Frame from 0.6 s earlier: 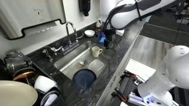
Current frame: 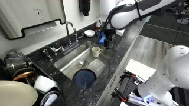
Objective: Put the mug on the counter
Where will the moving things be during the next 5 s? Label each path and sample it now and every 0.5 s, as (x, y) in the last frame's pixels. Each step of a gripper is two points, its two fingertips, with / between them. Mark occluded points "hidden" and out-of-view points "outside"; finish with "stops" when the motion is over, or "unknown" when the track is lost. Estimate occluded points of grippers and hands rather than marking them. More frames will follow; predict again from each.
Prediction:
cream mug: (96, 52) (96, 52) (96, 52) (96, 52) (96, 52) (96, 52) (96, 51) (96, 49) (97, 44) (99, 38) (97, 36)
gripper: (110, 41)/(107, 48) (107, 42)/(104, 49) (100, 45)/(98, 52) (97, 45)/(97, 51) (97, 48)/(97, 53) (97, 51)/(98, 55) (97, 53)/(97, 55) (96, 53)/(96, 53) (97, 44)/(97, 45) (98, 39)/(98, 39) (95, 38)/(95, 38)

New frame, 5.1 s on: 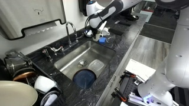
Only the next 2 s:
gripper: (95, 37)/(95, 38) (96, 38)/(95, 38) (93, 37)/(92, 38) (94, 35)/(93, 37) (96, 28)/(92, 32)

